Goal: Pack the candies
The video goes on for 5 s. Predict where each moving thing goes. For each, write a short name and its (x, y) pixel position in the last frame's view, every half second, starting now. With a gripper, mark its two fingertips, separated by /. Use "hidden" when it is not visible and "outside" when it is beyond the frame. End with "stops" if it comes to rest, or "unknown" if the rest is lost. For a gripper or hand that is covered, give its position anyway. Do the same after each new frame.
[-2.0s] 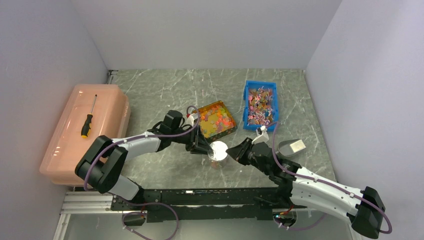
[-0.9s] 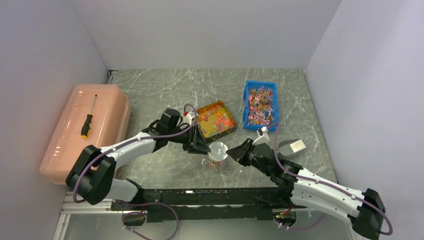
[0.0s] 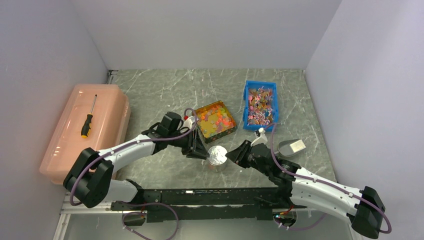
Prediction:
robot's left gripper: (206, 158)/(209, 156) (205, 157)/(209, 155) (198, 158)/(207, 159) (197, 161)/(208, 171) (201, 159)/(214, 173) (207, 156)/(219, 171) (209, 156)/(222, 170) (212, 155)/(223, 169) stops
robot's right gripper: (226, 154)/(229, 155) (228, 149)/(233, 151) (227, 144)/(235, 145) (229, 144)/(239, 144) (230, 145)/(240, 144) (232, 148)/(241, 146) (226, 149)/(232, 148) (218, 152)/(219, 152) (213, 154)/(214, 153) (211, 154)/(212, 154) (219, 150)/(220, 150)

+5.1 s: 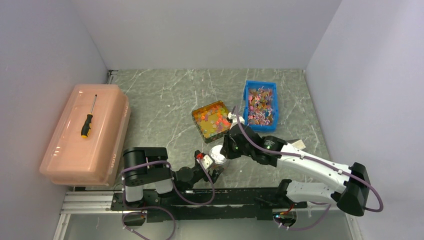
robot's right gripper: (221, 152)/(221, 151) (225, 157)/(225, 157) (226, 149)/(231, 148) (227, 143)/(230, 143) (220, 144)/(220, 144) (220, 144)/(220, 144) (221, 148)/(221, 148) (222, 145)/(225, 144) (226, 144)/(230, 143) (229, 149)/(232, 148) (226, 148)/(230, 147)

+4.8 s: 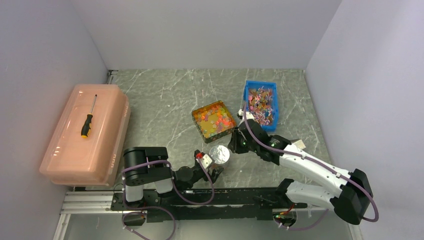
robot's right gripper: (229, 146)/(232, 146) (225, 148)/(227, 148) (227, 149)/(228, 149) (227, 155)/(227, 155) (227, 169)/(228, 169) (229, 152)/(235, 151) (225, 147)/(230, 146) (224, 145)/(227, 144) (226, 147)/(227, 147) (228, 150)/(228, 150) (230, 154)/(230, 154)

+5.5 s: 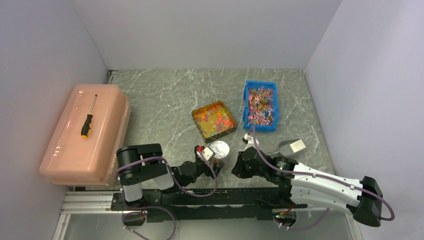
robot's right gripper: (232, 171)/(233, 171) (230, 162)/(235, 162) (228, 145)/(233, 144) (223, 142)/(228, 142) (226, 146)/(228, 146) (227, 155)/(229, 155) (227, 168)/(229, 168) (230, 150)/(235, 150) (226, 141)/(231, 141) (224, 144)/(227, 144) (230, 151)/(231, 150)

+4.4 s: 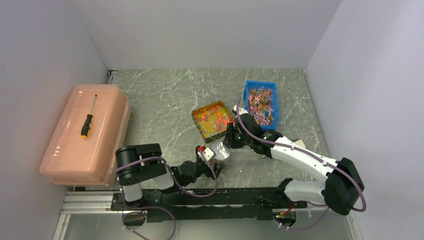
robot's left gripper: (214, 153)/(225, 164) (215, 154)/(226, 166) (215, 153)/(226, 165) (215, 153)/(226, 164) (214, 153)/(226, 164) (215, 152)/(227, 165) (215, 151)/(228, 164) (214, 149)/(226, 165) (191, 133)/(208, 148) (154, 108)/(176, 115) (148, 116)/(169, 123)
robot's right gripper: (223, 142)/(227, 142) (229, 149)/(231, 149) (228, 158)/(229, 158) (231, 160)/(234, 160) (234, 158)/(239, 157) (237, 157)/(242, 156) (239, 156)/(245, 155) (239, 150)/(246, 148) (238, 140)/(251, 137) (255, 114)/(273, 115) (252, 119)/(271, 121)

